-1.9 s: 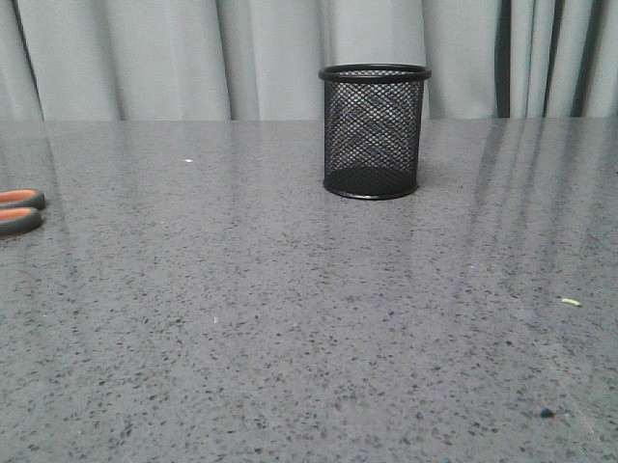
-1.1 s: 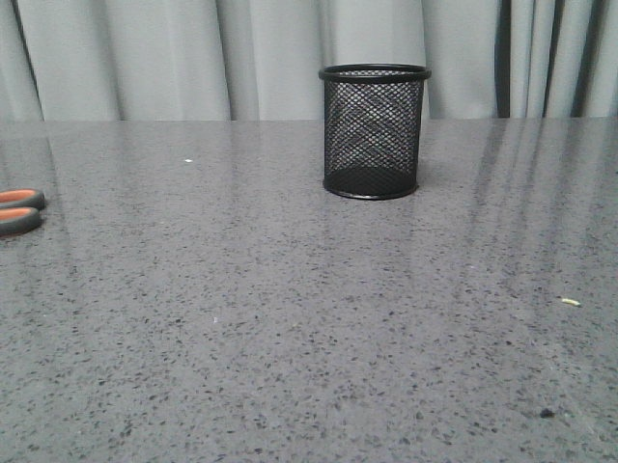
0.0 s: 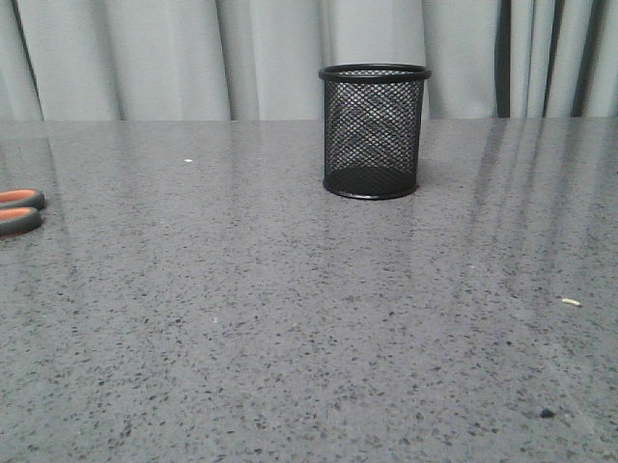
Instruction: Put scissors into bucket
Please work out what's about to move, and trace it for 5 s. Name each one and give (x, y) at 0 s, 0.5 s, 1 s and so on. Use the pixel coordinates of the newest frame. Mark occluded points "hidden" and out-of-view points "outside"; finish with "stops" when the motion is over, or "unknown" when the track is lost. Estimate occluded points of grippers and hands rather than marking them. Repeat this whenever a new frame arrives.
scissors with orange and grey handles: (18, 211) (18, 211) (18, 211) (18, 211) (18, 211) (18, 211) (18, 211) (19, 213) (24, 204) (32, 189) hidden

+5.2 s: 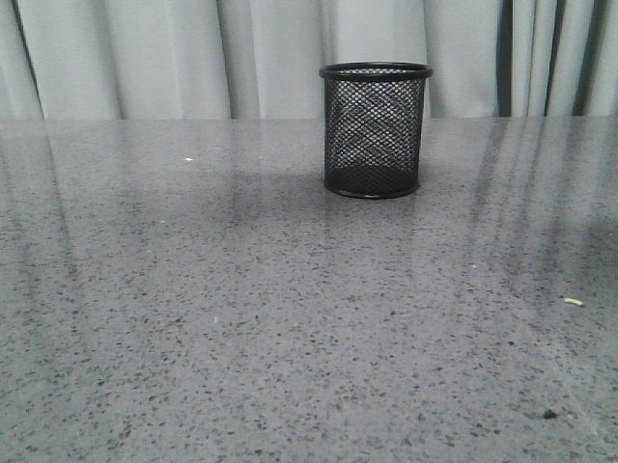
scissors with orange and grey handles: hidden hidden hidden hidden hidden (419, 32) (426, 49) (419, 60) stops

